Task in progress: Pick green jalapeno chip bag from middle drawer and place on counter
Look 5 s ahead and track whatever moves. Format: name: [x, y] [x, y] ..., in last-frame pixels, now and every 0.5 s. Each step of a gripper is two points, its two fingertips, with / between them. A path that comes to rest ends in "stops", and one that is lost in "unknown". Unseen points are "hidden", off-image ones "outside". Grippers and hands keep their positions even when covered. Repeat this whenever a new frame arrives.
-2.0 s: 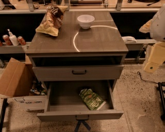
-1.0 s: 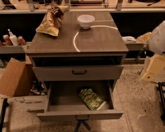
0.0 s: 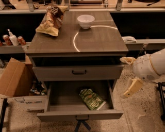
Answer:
robot gripper with yellow fingers: [120, 60]/[122, 97] [117, 66]/[116, 101] [113, 72]/[111, 105] [110, 76]/[107, 108] [106, 80]/[103, 110] [103, 84]/[99, 112] [99, 87]/[96, 113] [99, 88]/[95, 112] [98, 88]/[94, 111] [97, 87]/[91, 108] [95, 86]/[88, 105]

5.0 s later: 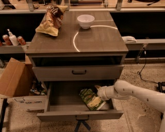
green jalapeno chip bag: [92, 100] [92, 100] [92, 100] [92, 100] [92, 100] [92, 100] [91, 100] [92, 100] [94, 100] [94, 100] [97, 97]
robot gripper with yellow fingers: [95, 86]/[88, 105] [94, 87]/[86, 105] [94, 87]/[85, 105] [93, 88]/[85, 103] [92, 90]/[85, 101] [90, 91]/[85, 98] [89, 92]/[87, 96] [90, 92]/[89, 96] [93, 92]/[92, 97] [93, 92]/[93, 97] [97, 89]/[97, 94]

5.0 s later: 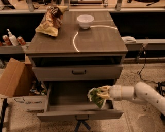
green jalapeno chip bag: [97, 97] [101, 92] [103, 90] [107, 82] [111, 73] [113, 63] [116, 46] [115, 33] [112, 29] [108, 29] [105, 34]
robot gripper with yellow fingers: [97, 89]/[97, 94] [101, 83]/[101, 88] [103, 81]/[103, 86] [108, 72]/[108, 78] [112, 64]/[112, 70] [114, 53]/[114, 59] [117, 34]/[116, 41] [117, 22]/[116, 29] [114, 18]/[112, 25] [109, 15]/[107, 25] [101, 16]/[99, 32]

